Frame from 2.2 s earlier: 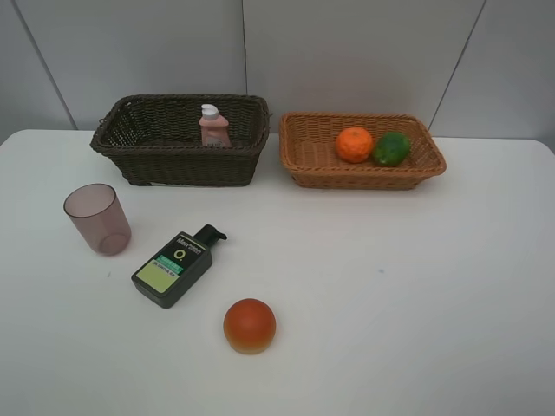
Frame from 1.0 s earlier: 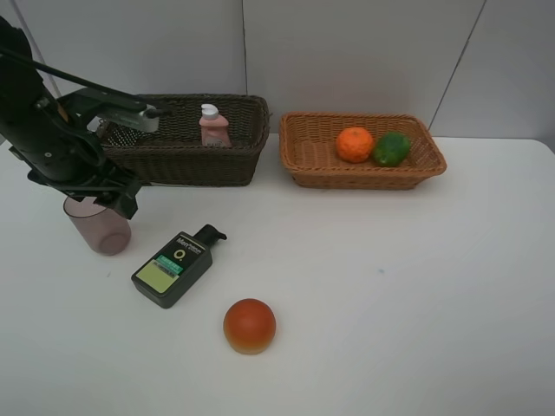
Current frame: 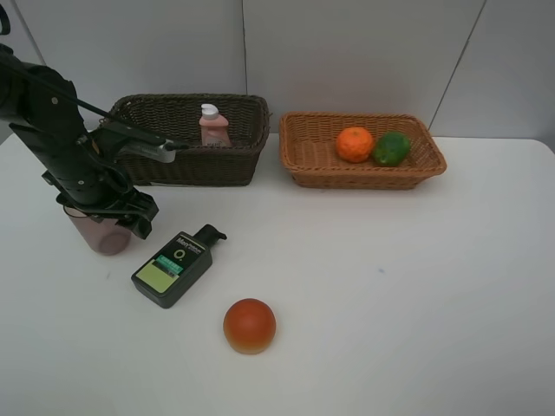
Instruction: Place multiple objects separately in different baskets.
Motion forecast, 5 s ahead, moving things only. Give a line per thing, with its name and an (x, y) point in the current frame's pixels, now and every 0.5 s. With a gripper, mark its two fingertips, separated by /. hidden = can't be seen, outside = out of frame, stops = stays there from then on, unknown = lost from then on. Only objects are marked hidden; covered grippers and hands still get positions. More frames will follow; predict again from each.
translucent pink cup: (98, 219) (101, 218) (101, 218) (97, 213) (98, 144) (99, 74) (133, 81) (152, 109) (156, 135) (154, 140) (153, 142)
black robot gripper: (97, 222)/(143, 237) (106, 222)/(126, 231) (106, 222)/(126, 231) (102, 215)/(123, 224) (105, 142)/(127, 150) (107, 69)/(130, 76) (138, 83)/(158, 87) (154, 109)/(174, 112) (159, 131)/(180, 134) (156, 133)/(181, 135) (143, 116)/(182, 118)

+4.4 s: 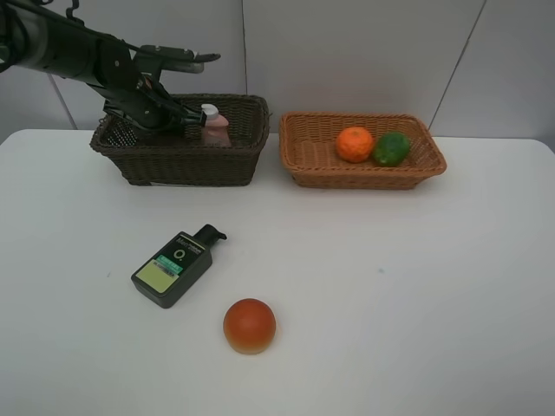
black robot gripper: (158, 135)/(180, 137) (144, 118)/(181, 120) (134, 103)/(182, 107) (131, 106)/(183, 116) (135, 166)/(184, 179) (132, 213)/(173, 230) (141, 251)/(176, 269) (151, 259)/(185, 277) (158, 264)/(194, 283) (160, 266)/(195, 285) (161, 268)/(195, 286)

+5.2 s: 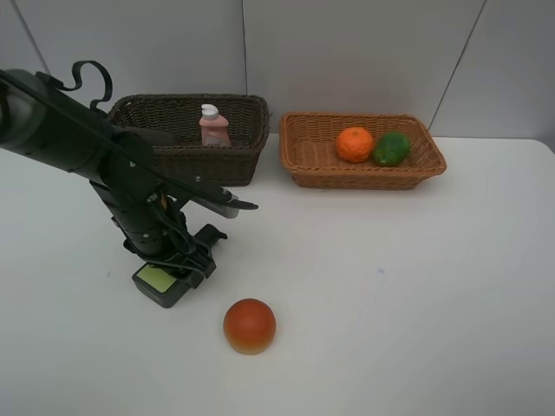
black pump bottle with green label: (177, 267) (178, 266) (178, 266) (186, 204) (172, 155) (154, 116) (137, 66) (149, 81) (167, 106) (183, 129) (192, 143)
pink bottle with white cap: (215, 133) (215, 133) (215, 133) (215, 133) (215, 133) (215, 133) (215, 133) (215, 133) (222, 133) (230, 132) (232, 132)
black robot gripper: (161, 269)/(194, 287) (161, 269)/(194, 287) (161, 269)/(194, 287) (166, 207)/(208, 223) (150, 159)/(196, 171) (132, 122)/(181, 131) (117, 73)/(161, 78) (131, 89)/(171, 94) (146, 104)/(185, 107) (159, 112)/(198, 114) (171, 119)/(210, 122)

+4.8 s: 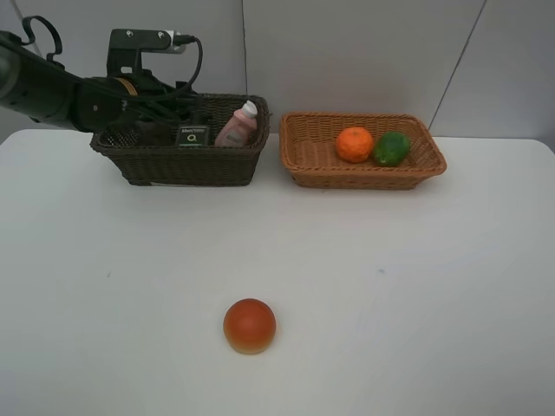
pink bottle with white cap: (235, 132) (228, 133) (223, 133) stops
black robot gripper: (167, 117)/(206, 119) (177, 123)/(216, 128) (191, 141)/(229, 148) (223, 214)/(248, 227) (231, 240)/(255, 253) (236, 252)/(260, 264) (236, 261)/(260, 273) (237, 279)/(257, 297) (239, 304)/(254, 331) (240, 324)/(250, 359) (240, 328)/(249, 365)

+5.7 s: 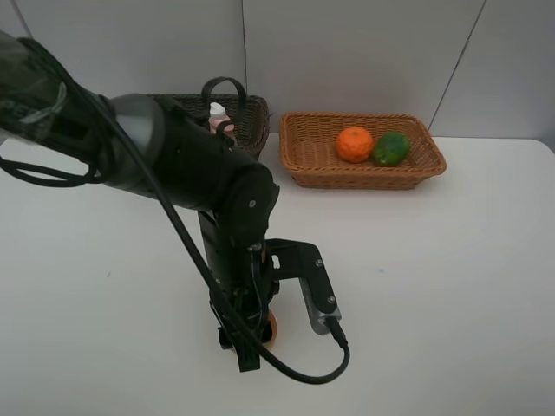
red-orange peach: (251, 328) (283, 236) (315, 145) (326, 135) (326, 151) (324, 153) (329, 159) stops
black robot gripper: (242, 331)/(250, 370) (268, 238)/(291, 264) (295, 145)/(332, 157) (305, 134)/(345, 142) (304, 141)/(344, 150) (257, 107)/(309, 119) (117, 49)/(165, 56) (0, 59)/(21, 70) outside outside outside

